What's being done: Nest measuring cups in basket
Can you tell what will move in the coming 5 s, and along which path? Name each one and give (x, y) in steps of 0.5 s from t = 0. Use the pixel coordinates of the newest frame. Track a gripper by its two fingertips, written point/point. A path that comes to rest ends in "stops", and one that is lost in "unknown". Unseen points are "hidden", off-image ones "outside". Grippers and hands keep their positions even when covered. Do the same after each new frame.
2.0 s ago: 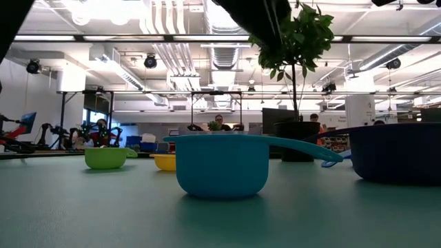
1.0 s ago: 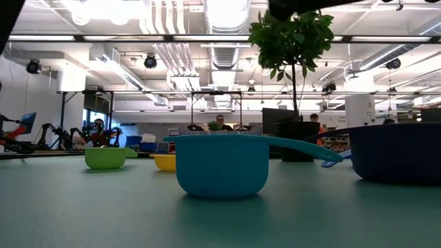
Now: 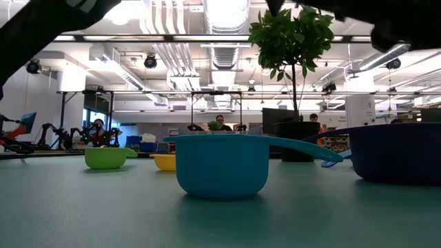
robot's left gripper: outside (411, 54)/(418, 52) (301, 19)/(298, 13) (235, 11)/(232, 5) (228, 12)/(225, 8) (228, 13)/(224, 9) (228, 13)/(224, 9) (233, 4)/outside outside outside outside
robot's right gripper: outside outside outside (434, 20)/(434, 20) outside outside outside outside outside outside outside

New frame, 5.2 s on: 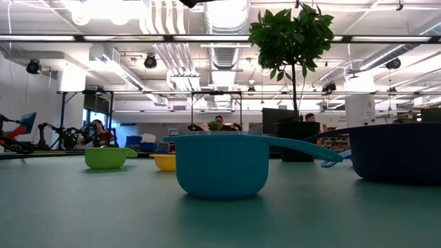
navy measuring cup: (396, 152) (396, 152) (333, 152) (283, 152) (283, 152) (283, 152) (280, 152) (274, 152) (269, 152) stops
orange measuring cup: hidden hidden hidden (351, 155) (351, 155) (351, 155) (350, 154) (348, 152) (338, 141) (301, 89) (279, 60)
robot's left gripper: outside outside outside outside (336, 61)/(338, 56) (324, 114)/(332, 108) (327, 139)/(336, 134) (332, 144)/(334, 144) (334, 121)/(334, 121) (291, 72)/(292, 72) (256, 48)/(258, 47)
robot's right gripper: outside outside (401, 170)/(401, 170) (387, 104)/(387, 104) (359, 15)/(359, 15) outside outside outside outside outside outside

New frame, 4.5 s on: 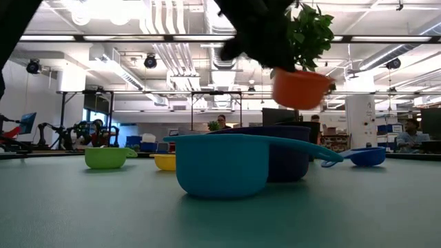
orange measuring cup: (301, 89) (279, 60) (277, 89) (274, 113) (271, 132) (269, 143) stops
robot's left gripper: (291, 72)/(292, 72) (256, 48)/(258, 47) (261, 77)/(263, 76) (262, 78)/(264, 77) (256, 80)/(270, 75) (252, 96)/(251, 97) (279, 114)/(279, 114) (277, 140)/(277, 140) (270, 143)/(270, 143) (249, 142)/(249, 142) (231, 139)/(231, 139)

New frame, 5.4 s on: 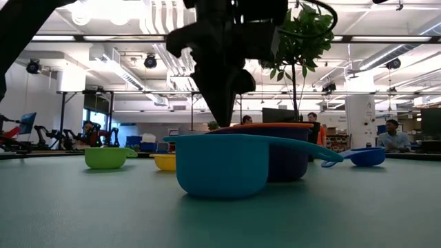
robot's left gripper: (224, 128)/(224, 128) (216, 132)/(216, 132) (213, 141)/(213, 141) (210, 141)/(210, 141) (207, 141)/(207, 141) (206, 140)/(206, 140) (204, 140)/(204, 140) (192, 103)/(192, 103) (143, 91)/(143, 91) outside outside

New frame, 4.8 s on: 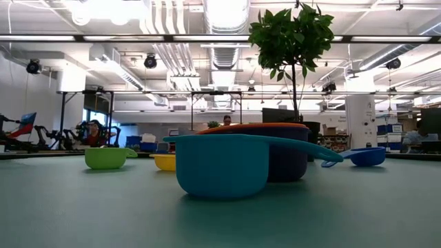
red measuring cup: hidden hidden hidden hidden (14, 158) (19, 158) (25, 158) (29, 158) (29, 158) (33, 149) (69, 119)
robot's left gripper: outside outside outside outside (46, 125)/(53, 124) outside outside outside outside outside (63, 85)/(62, 85)

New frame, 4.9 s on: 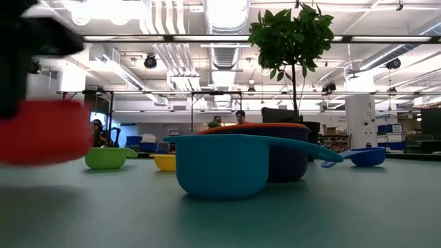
red measuring cup: (41, 132) (181, 67) (234, 50) (239, 60) (244, 70) (249, 87) (263, 112) (267, 132) (268, 136) stops
robot's left gripper: (13, 116)/(13, 116) (191, 41)/(191, 41) (247, 17)/(247, 17) (243, 49)/(243, 49) (260, 49)/(260, 49) (263, 65)/(264, 65) (267, 66)/(272, 63) (251, 73)/(254, 72) (226, 90)/(225, 90) (228, 135)/(228, 135) (221, 141)/(221, 141)

